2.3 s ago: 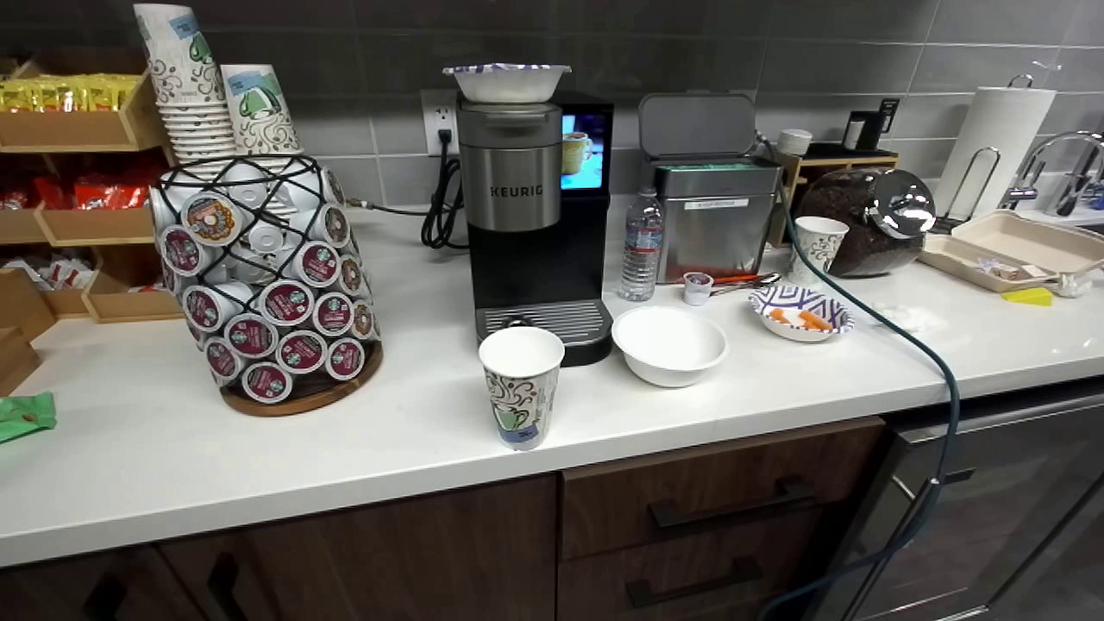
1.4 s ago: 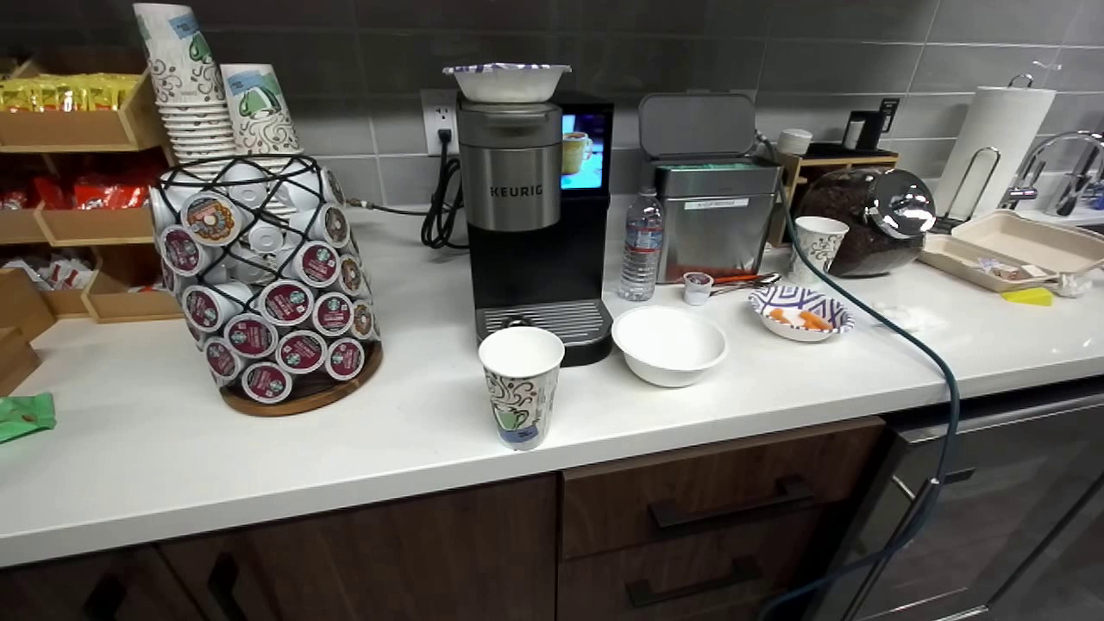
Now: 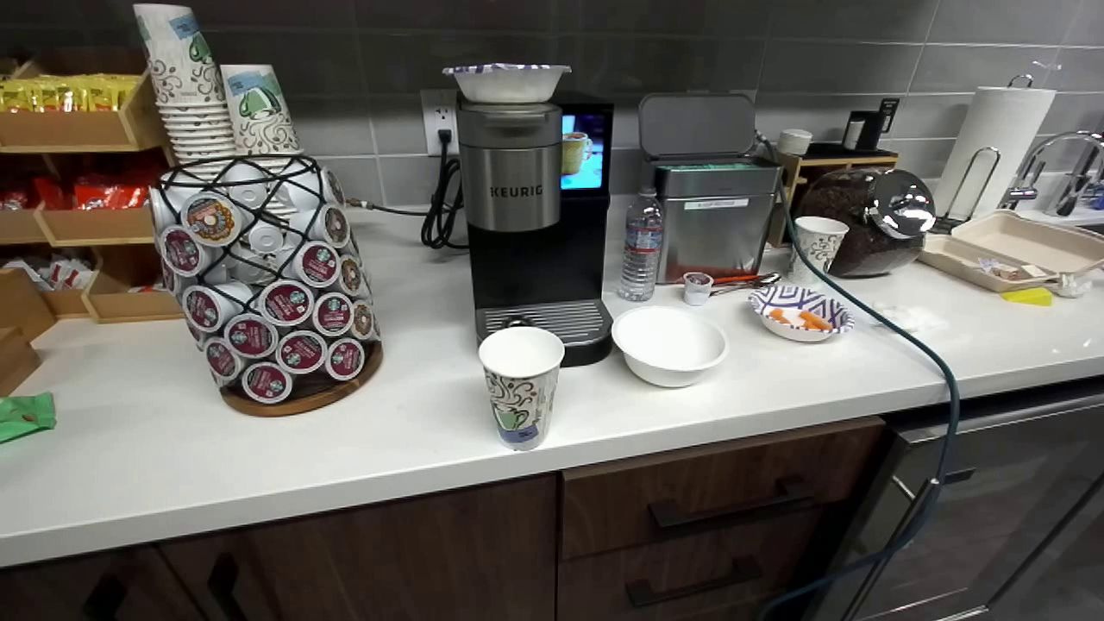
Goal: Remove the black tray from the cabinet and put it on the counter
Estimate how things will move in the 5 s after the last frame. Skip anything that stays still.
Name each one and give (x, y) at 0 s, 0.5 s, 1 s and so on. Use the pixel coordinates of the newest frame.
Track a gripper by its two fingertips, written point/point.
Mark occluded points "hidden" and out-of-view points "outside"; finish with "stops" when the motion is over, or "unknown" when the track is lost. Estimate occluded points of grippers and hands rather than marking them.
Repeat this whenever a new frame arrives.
black tray: hidden hidden hidden hidden hidden hidden hidden hidden (1025, 178) (1025, 182) (1040, 222)

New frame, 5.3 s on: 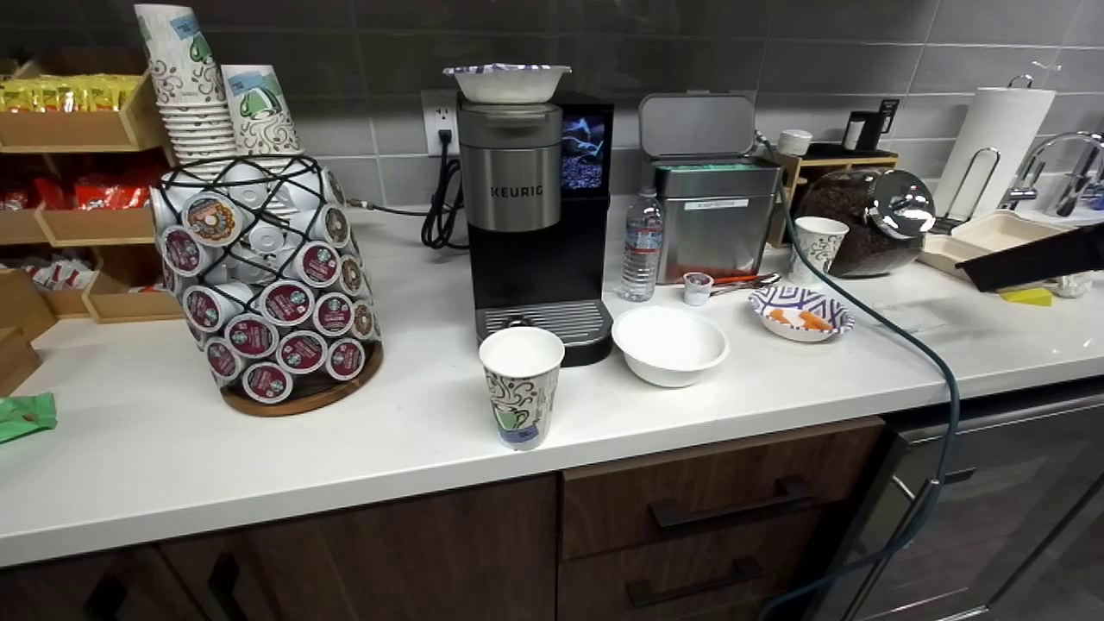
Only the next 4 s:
black tray: (1051, 257) (1049, 267) (1036, 271) (1018, 271) (999, 271) (990, 278) (981, 287) (980, 296) (980, 304)
black robot gripper: outside outside outside outside (1028, 266)/(1035, 273) (1019, 272)/(1026, 279) (1009, 280)/(1016, 287) (998, 280)/(1020, 308) (990, 279)/(1025, 324)

